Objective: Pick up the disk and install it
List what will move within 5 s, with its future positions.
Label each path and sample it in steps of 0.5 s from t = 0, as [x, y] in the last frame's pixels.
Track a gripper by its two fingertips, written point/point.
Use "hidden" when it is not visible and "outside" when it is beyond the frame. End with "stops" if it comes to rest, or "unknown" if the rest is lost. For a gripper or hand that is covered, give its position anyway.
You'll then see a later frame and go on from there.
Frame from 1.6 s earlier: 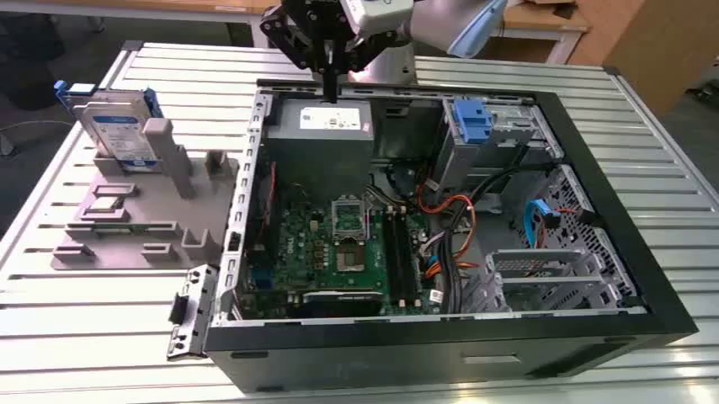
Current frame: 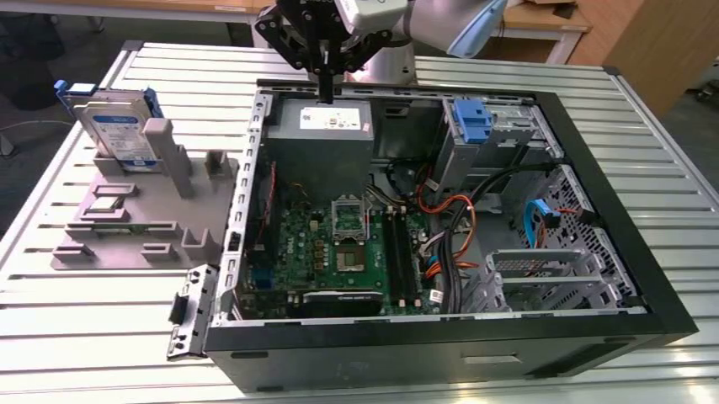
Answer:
gripper: [328, 100]/[328, 100] [325, 99]/[325, 99] [323, 99]/[323, 99] [323, 99]/[323, 99] [318, 99]/[317, 99] [308, 99]/[307, 99] [302, 99]/[301, 99] [295, 99]/[295, 99] stops

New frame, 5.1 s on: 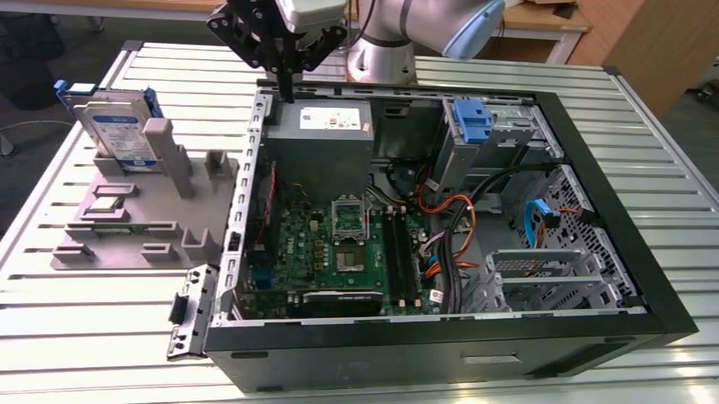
gripper: [290, 99]/[289, 99] [283, 98]/[283, 98] [279, 98]/[278, 98] [275, 98]/[275, 98] [272, 98]/[272, 98] [270, 98]/[269, 98] [267, 98]/[267, 98] [265, 98]/[265, 98] [262, 98]/[262, 98] stops

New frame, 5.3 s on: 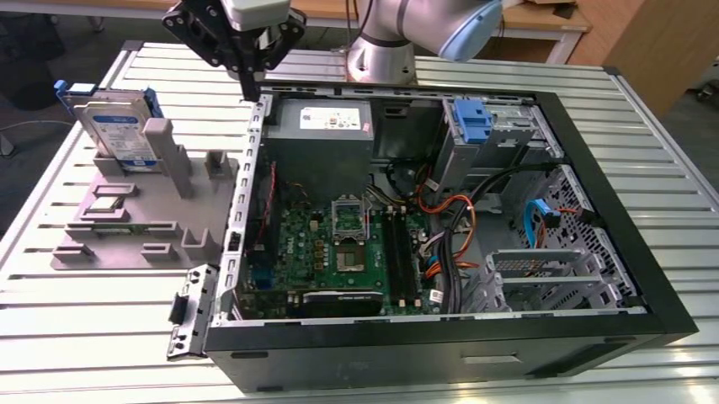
gripper: [254, 98]/[254, 98] [243, 98]/[243, 98] [227, 98]/[227, 98] [210, 98]/[210, 98] [193, 98]/[193, 98] [175, 98]/[175, 98] [159, 98]/[159, 98] [151, 98]/[151, 98] [149, 98]/[149, 98] stops

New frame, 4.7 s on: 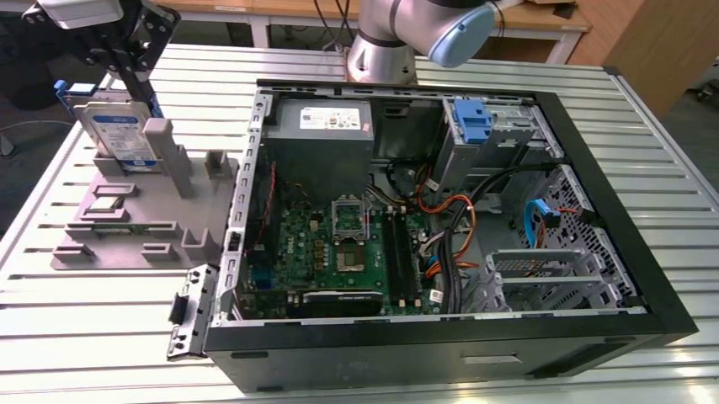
gripper: [146, 98]/[146, 98] [144, 98]/[144, 98] [142, 98]/[142, 98] [140, 98]/[140, 98] [138, 98]/[138, 98] [136, 98]/[135, 98] [134, 98]/[133, 98] [131, 98]/[131, 98] [129, 97]/[129, 97] stops

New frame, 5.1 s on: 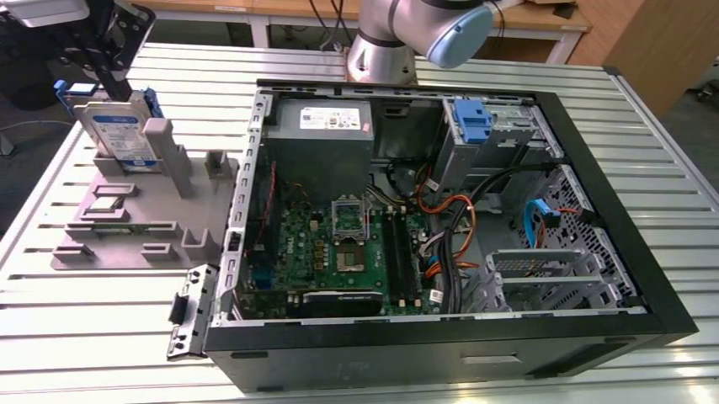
gripper: [125, 97]/[124, 97] [122, 97]/[122, 97] [120, 97]/[120, 97] [118, 97]/[118, 97] [116, 97]/[116, 97] [114, 97]/[114, 97] [112, 97]/[111, 97] [109, 97]/[109, 97] [107, 97]/[107, 97] stops

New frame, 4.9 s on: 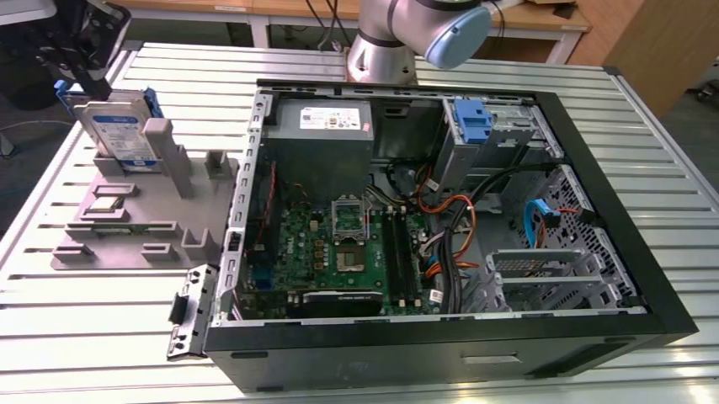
gripper: [103, 97]/[103, 97] [101, 97]/[101, 97] [99, 97]/[99, 97] [97, 97]/[97, 97] [95, 97]/[94, 97] [92, 97]/[92, 97] [90, 96]/[90, 96] [88, 96]/[88, 96] stops

